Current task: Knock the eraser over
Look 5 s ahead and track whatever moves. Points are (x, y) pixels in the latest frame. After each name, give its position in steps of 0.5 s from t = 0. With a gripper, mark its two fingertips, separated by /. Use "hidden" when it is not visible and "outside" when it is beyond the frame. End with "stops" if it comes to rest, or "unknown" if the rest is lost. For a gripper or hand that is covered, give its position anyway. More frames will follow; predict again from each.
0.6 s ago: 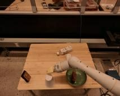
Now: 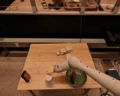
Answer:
robot's right gripper: (48, 72)/(47, 72) (48, 72)/(47, 72) (48, 72)/(47, 72) (48, 72)/(47, 72) (44, 63)/(43, 63) (30, 55)/(29, 56) (28, 54)/(26, 55) (18, 60)/(16, 61) (15, 66)/(14, 68) (12, 71)/(11, 73) (14, 72)/(13, 74)

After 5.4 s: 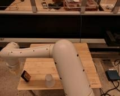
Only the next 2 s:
robot's right gripper: (17, 73)/(16, 75) (19, 73)/(18, 75) (19, 73)/(17, 75) (20, 73)/(19, 75) (25, 75)/(24, 77)

